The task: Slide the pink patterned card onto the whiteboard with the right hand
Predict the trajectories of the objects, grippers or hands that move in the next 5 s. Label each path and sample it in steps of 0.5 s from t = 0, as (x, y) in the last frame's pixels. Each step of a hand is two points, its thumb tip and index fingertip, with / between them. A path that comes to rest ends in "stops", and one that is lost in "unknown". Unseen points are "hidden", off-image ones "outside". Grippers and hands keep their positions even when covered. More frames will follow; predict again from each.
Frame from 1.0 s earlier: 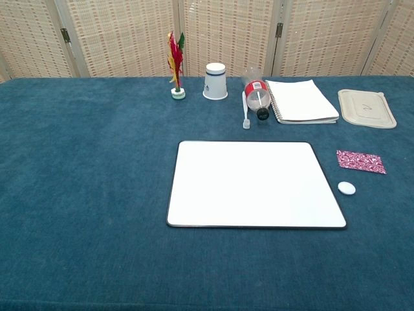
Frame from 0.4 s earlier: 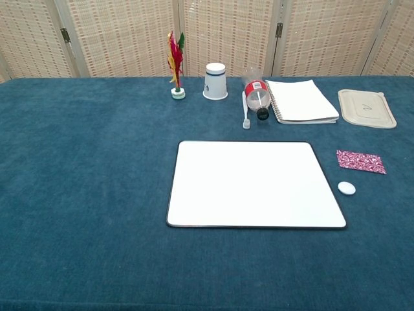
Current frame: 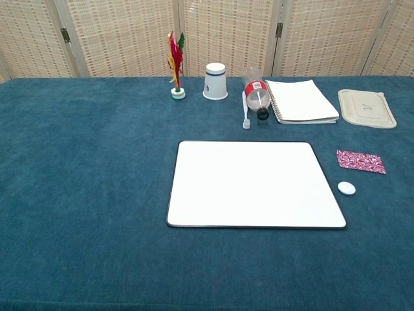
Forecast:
pink patterned card: (361, 162) (361, 162) (361, 162) (361, 162) (361, 162) (361, 162) (361, 162) (360, 161) (353, 150) (311, 141) (286, 157)
right robot hand: outside (413, 137)/(398, 108) (400, 149)/(383, 122) (387, 160)/(372, 134) (372, 166)/(358, 141) (367, 172)/(355, 148) (367, 172)/(356, 152) (365, 170)/(354, 152) (361, 157)/(351, 142) (321, 150)/(309, 133) (295, 165)/(280, 138)

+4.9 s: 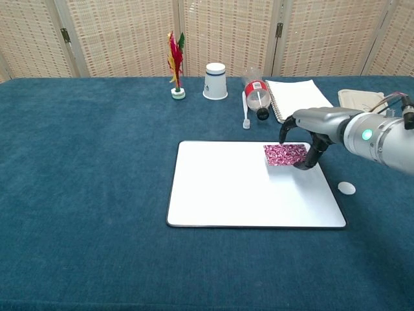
pink patterned card: (287, 155) (284, 165) stops
round white magnet: (347, 188) (347, 188) (347, 188) (347, 188) (347, 188) (347, 188) (349, 188) (344, 176) (315, 157) (288, 161) (287, 165)
right robot hand: (294, 165)/(281, 143) (305, 170)/(285, 130) (350, 183)/(331, 156) (356, 192)/(339, 170) (350, 197)/(335, 177) (348, 197)/(335, 180) (348, 196)/(339, 183) (343, 183)/(335, 171) (312, 163)/(306, 153) (287, 165)/(278, 150) (302, 163)/(279, 118)

